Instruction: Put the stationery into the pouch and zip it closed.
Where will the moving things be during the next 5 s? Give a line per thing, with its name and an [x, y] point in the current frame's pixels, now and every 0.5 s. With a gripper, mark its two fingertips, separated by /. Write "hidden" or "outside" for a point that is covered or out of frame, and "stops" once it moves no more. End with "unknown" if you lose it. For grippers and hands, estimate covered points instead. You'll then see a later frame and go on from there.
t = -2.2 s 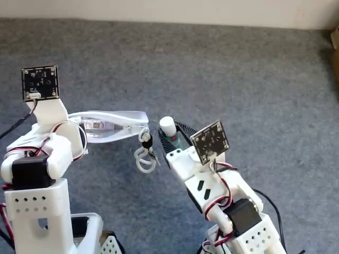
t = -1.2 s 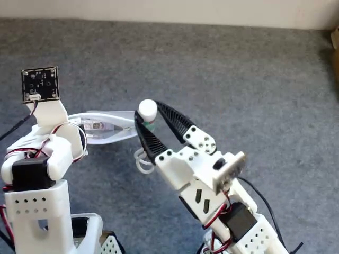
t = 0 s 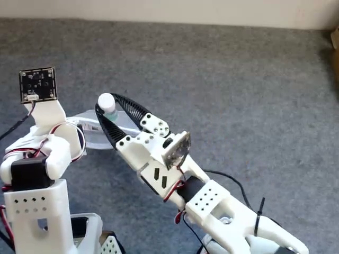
green glue stick with white cap: [109, 107] [105, 107] [104, 127] [101, 132] [102, 132] [104, 135] [106, 134] [108, 132] [108, 133] stops
right gripper: [97, 104]/[111, 94] [94, 105]/[108, 95] [91, 129]/[101, 115] [91, 134]/[100, 121] [94, 134]/[106, 118] [101, 139]/[117, 118] [119, 144]/[134, 125] [145, 147]/[160, 132] [142, 146]/[157, 132] [140, 145]/[155, 132] [140, 147]/[153, 137]

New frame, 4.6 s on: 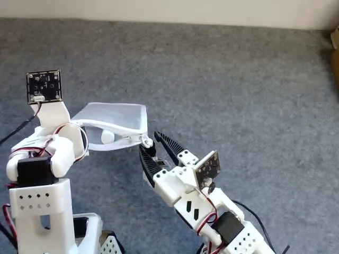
green glue stick with white cap: [108, 135] [108, 135] [108, 135] [124, 138] [144, 141] [165, 140] hidden [206, 148] hidden hidden [194, 144]
translucent mesh zipper pouch: [109, 126] [109, 126] [109, 126] [121, 123] [137, 119] [153, 114] [169, 112] [181, 121] [193, 115] [194, 109] [191, 112]
left gripper: [74, 124]/[77, 125] [73, 124]/[77, 125] [73, 124]/[77, 125] [97, 123]/[104, 125] [127, 122]/[138, 124] [156, 119]/[173, 125] [167, 116]/[191, 124] [169, 116]/[194, 122] [155, 114]/[176, 122] [141, 109]/[166, 119] [156, 112]/[180, 122]
right gripper: [140, 145]/[155, 132] [140, 148]/[152, 138] [141, 150]/[149, 144] [147, 158]/[154, 153] [154, 168]/[160, 163] [159, 176]/[165, 171] [159, 176]/[165, 171] [159, 176]/[165, 171] [173, 166]/[180, 162] [177, 165]/[185, 161] [172, 170]/[179, 167]

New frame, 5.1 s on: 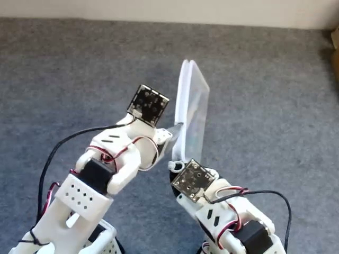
green glue stick with white cap: [194, 144] [194, 144] [210, 133] hidden hidden [193, 142] [195, 144] [196, 145] [192, 143] [179, 140] [168, 136]
translucent mesh zipper pouch: [191, 113] [191, 113] [190, 109] [195, 102] [197, 103] [187, 110] [184, 113] [182, 114] [184, 113] [167, 112] [152, 112]
left gripper: [160, 113]/[183, 123] [162, 121]/[181, 134] [152, 129]/[169, 146] [157, 136]/[175, 151] [150, 119]/[171, 129] [155, 108]/[178, 114] [159, 111]/[180, 117] [162, 116]/[179, 122] [169, 116]/[178, 120] [153, 112]/[158, 113] [134, 109]/[138, 110]
right gripper: [171, 171]/[179, 168] [171, 171]/[179, 168] [181, 153]/[190, 150] [186, 146]/[197, 142] [186, 152]/[195, 147] [171, 167]/[179, 163] [167, 171]/[175, 166] [168, 170]/[176, 166] [169, 170]/[177, 166] [166, 174]/[173, 168] [163, 175]/[170, 169]

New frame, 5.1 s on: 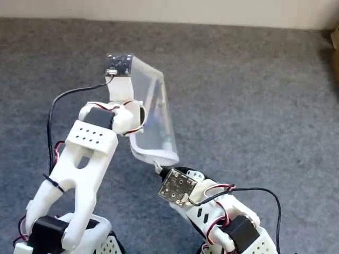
green glue stick with white cap: [166, 135] [158, 135] [153, 135] stops
translucent mesh zipper pouch: [149, 112] [140, 112] [134, 113] [133, 113] stops
left gripper: [130, 109]/[134, 110] [120, 109]/[123, 110] [114, 110]/[117, 110] [113, 110]/[117, 111] [113, 110]/[117, 111] [112, 110]/[116, 111] [111, 111]/[115, 112] stops
right gripper: [163, 175]/[169, 169] [159, 181]/[166, 174] [157, 187]/[164, 177] [151, 188]/[159, 173] [139, 186]/[151, 171] [138, 189]/[149, 174] [136, 189]/[147, 174] [131, 184]/[142, 171] [127, 181]/[138, 169] [130, 179]/[138, 171] [130, 178]/[137, 172]

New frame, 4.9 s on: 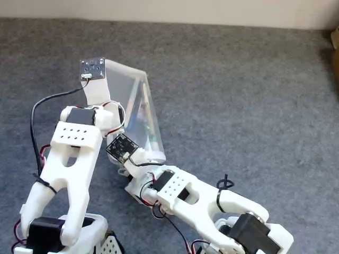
green glue stick with white cap: [151, 136] [151, 136] [149, 129] [154, 126] [157, 123] [159, 122] [161, 121] [163, 120] stops
translucent mesh zipper pouch: [131, 114] [131, 114] [129, 114] [129, 120] [129, 122] [130, 122] [131, 121] [132, 119] stops
left gripper: [109, 112]/[112, 113] [108, 112]/[112, 113] [106, 112]/[110, 113] [97, 114]/[102, 115] [95, 122]/[105, 128] [99, 132]/[114, 147] [108, 137]/[123, 157] [119, 139]/[131, 161] [130, 139]/[141, 163] [146, 146]/[153, 162] [144, 153]/[149, 170]
right gripper: [129, 178]/[136, 172] [136, 177]/[142, 171] [147, 173]/[153, 168] [154, 169]/[160, 164] [158, 166]/[164, 161] [161, 164]/[167, 159] [163, 162]/[169, 157] [165, 160]/[172, 155] stops

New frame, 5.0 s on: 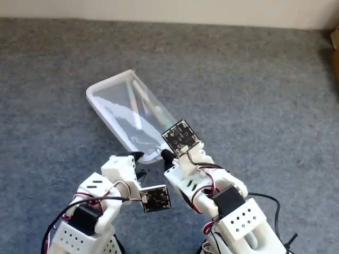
green glue stick with white cap: [165, 120] [167, 125] [167, 128] [169, 120] [168, 105] [162, 101] [153, 102] [144, 103] [141, 104] stops
translucent mesh zipper pouch: [132, 116] [137, 114] [139, 113] [141, 113] [143, 111] [142, 110] [141, 111] stops
left gripper: [144, 153]/[149, 170] [144, 149]/[149, 171] [146, 144]/[152, 166] [149, 142]/[154, 156] [148, 142]/[149, 151] [145, 140]/[148, 150] [142, 141]/[146, 149] [139, 141]/[144, 149] stops
right gripper: [165, 160]/[172, 155] [167, 162]/[174, 157] [168, 164]/[175, 160] [168, 166]/[175, 161] [172, 158]/[180, 154] [180, 145]/[188, 141] [184, 140]/[192, 136] [187, 135]/[195, 131] [191, 129]/[199, 126] [196, 124]/[203, 120] [200, 118]/[208, 114]

